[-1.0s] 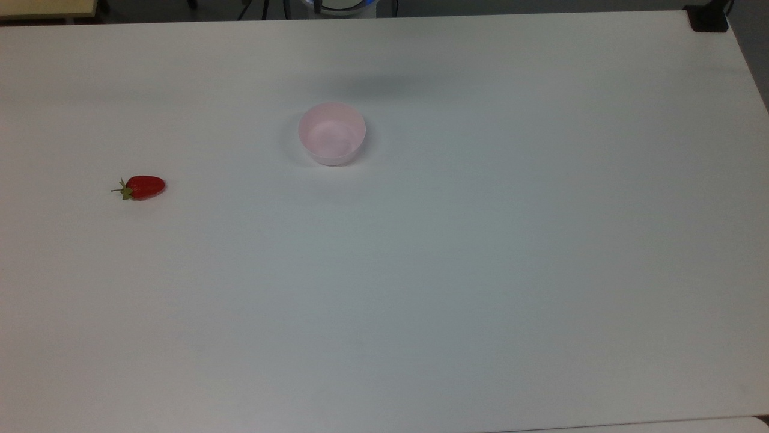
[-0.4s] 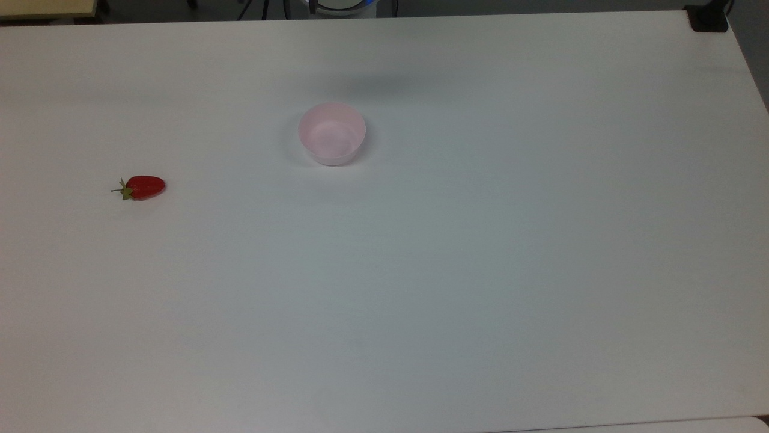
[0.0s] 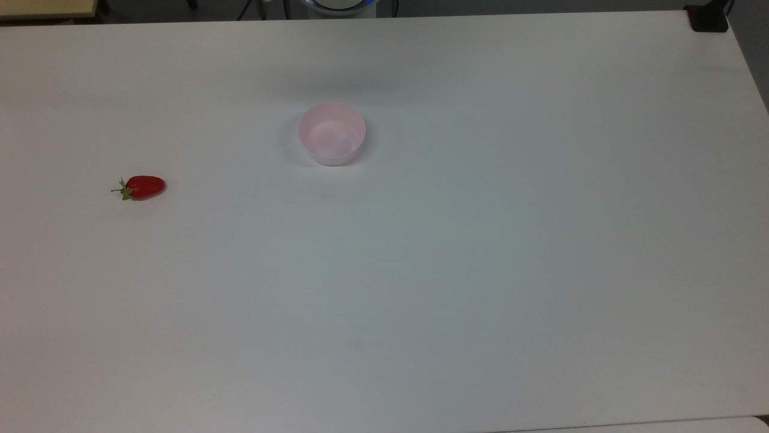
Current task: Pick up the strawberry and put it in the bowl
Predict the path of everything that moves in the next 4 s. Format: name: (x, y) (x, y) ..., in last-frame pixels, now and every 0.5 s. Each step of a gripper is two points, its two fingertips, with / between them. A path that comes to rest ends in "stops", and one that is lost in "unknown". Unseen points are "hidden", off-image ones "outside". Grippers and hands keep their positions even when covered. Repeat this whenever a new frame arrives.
red strawberry: (143, 188) (143, 188) (143, 188) (143, 188) (143, 189) (161, 184) (217, 169) (298, 138) (338, 135)
black robot gripper: outside (123, 77)/(179, 102) (124, 128)/(164, 157) (128, 165)/(155, 192) (134, 180)/(147, 201) (152, 176)/(170, 194) (202, 164)/(233, 175) (284, 137)/(315, 138) (316, 116)/(352, 118)

